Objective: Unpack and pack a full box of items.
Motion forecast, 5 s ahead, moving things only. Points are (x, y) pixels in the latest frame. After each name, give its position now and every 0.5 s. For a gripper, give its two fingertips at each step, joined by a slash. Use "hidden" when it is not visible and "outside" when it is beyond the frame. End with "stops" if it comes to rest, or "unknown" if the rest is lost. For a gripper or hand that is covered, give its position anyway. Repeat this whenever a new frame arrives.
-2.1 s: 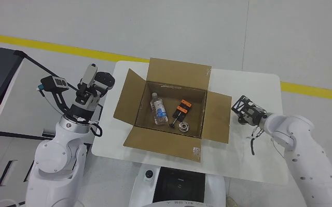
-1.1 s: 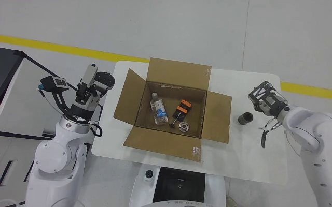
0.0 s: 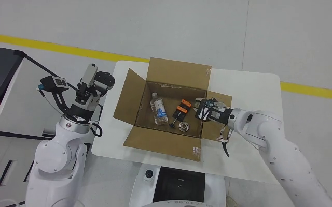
small metal fitting: (197, 105) hidden (191, 122) stops
robot's right gripper: (193, 108)/(195, 102) (184, 115)/(188, 105) (202, 99)/(209, 87) (259, 79)/(270, 72) (247, 76)/(259, 68) (247, 77)/(259, 69) (247, 77)/(259, 69) (259, 73)/(280, 61) (269, 103)/(295, 89) (254, 118)/(270, 112) (250, 118)/(262, 115)

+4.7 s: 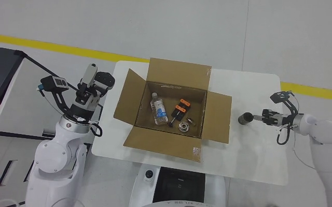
dark hollow metal cylinder: (245, 119) (245, 119) (245, 119) (245, 119) (243, 116) (251, 98) (223, 96) (204, 102) (187, 112) (178, 119) (176, 123)
robot's right gripper: (252, 117)/(262, 115) (249, 118)/(255, 117) (247, 117)/(253, 116) (246, 117)/(251, 116) (246, 115)/(247, 115) (255, 97)/(255, 97) (226, 94)/(227, 93) (207, 100)/(207, 99) (186, 105)/(186, 104) (179, 117)/(180, 117) (173, 121)/(179, 111)

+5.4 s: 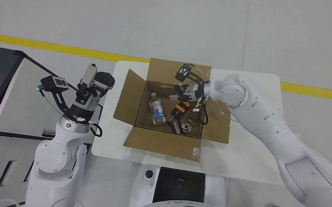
cardboard box: (172, 111) (172, 111) (172, 111) (172, 111) (173, 111) (178, 110) (183, 109) (199, 108) stops
clear plastic water bottle: (157, 109) (157, 109) (157, 109) (157, 109) (158, 109) (162, 109) (165, 109) (179, 106) stops
black and orange vise: (179, 110) (179, 110) (179, 110) (179, 110) (180, 110) (184, 110) (188, 109) (201, 108) stops
round metal flange: (187, 127) (187, 127) (187, 127) (187, 127) (188, 127) (192, 127) (196, 126) (209, 125) (212, 125) hidden hidden
small metal fitting: (191, 122) (191, 122) (191, 122) (191, 122) (192, 121) (196, 121) (200, 120) (213, 119) (216, 119) hidden hidden
dark hollow metal cylinder: (176, 127) (176, 127) (176, 127) (176, 127) (177, 127) (182, 127) (186, 126) (198, 125) stops
robot's right gripper: (169, 99)/(174, 91) (225, 101)/(225, 89) (240, 91)/(231, 83) (259, 91)/(241, 99) (252, 108)/(241, 114) (225, 119)/(223, 122) (231, 115)/(231, 115) (257, 114)/(256, 114) (251, 105)/(236, 110) (229, 104)/(217, 109) (206, 105)/(205, 111)

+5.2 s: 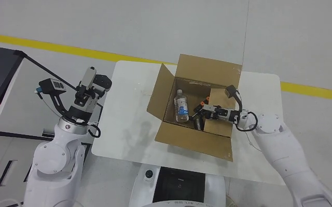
robot's left gripper: (105, 77)/(90, 68) (109, 77)/(94, 68) (121, 85)/(123, 87) (142, 90)/(148, 90) (153, 94)/(165, 93) (171, 103)/(180, 102) (177, 109)/(188, 106) (182, 103)/(198, 98) (180, 105)/(197, 99) (176, 111)/(191, 104) (189, 111)/(201, 105)
robot's right gripper: (203, 106)/(204, 112) (252, 86)/(227, 92) (303, 80)/(259, 83) stops

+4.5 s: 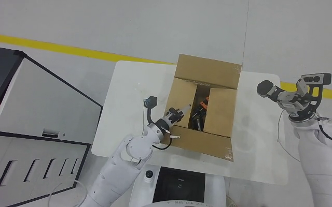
cardboard box: (201, 108) (201, 108) (201, 108) (201, 108) (201, 108) (202, 107) (201, 114) stops
robot's left gripper: (176, 111)/(191, 104) (189, 111)/(201, 105) (165, 97)/(171, 90) (155, 98)/(156, 89) (155, 98)/(156, 89) (155, 98)/(156, 89) (155, 98)/(156, 89) (155, 98)/(156, 89) (155, 98)/(156, 89) (150, 107)/(153, 100) (146, 114)/(151, 110)
robot's right gripper: (303, 80)/(259, 83) (303, 80)/(259, 83) (300, 75)/(259, 79) (275, 58)/(249, 68) (273, 58)/(252, 71) (264, 56)/(240, 71) (265, 62)/(236, 75) (244, 75)/(220, 90) (222, 85)/(211, 96) (213, 88)/(208, 98) (215, 86)/(208, 96)

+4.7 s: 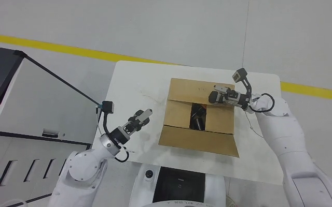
cardboard box: (200, 115) (200, 115) (200, 115) (200, 113) (201, 109) stops
robot's left gripper: (146, 114)/(151, 110) (148, 119)/(153, 116) (150, 145)/(156, 148) (168, 135)/(173, 133) (168, 117)/(174, 106) (168, 117)/(174, 105) (171, 113)/(174, 99) (167, 112)/(173, 97) (163, 110)/(168, 94) stops
robot's right gripper: (215, 86)/(208, 96) (215, 86)/(208, 96) (215, 86)/(208, 96) (215, 86)/(208, 96) (215, 86)/(208, 96) (215, 86)/(208, 96) (215, 86)/(208, 96) (214, 86)/(207, 97) (206, 96)/(203, 105) stops

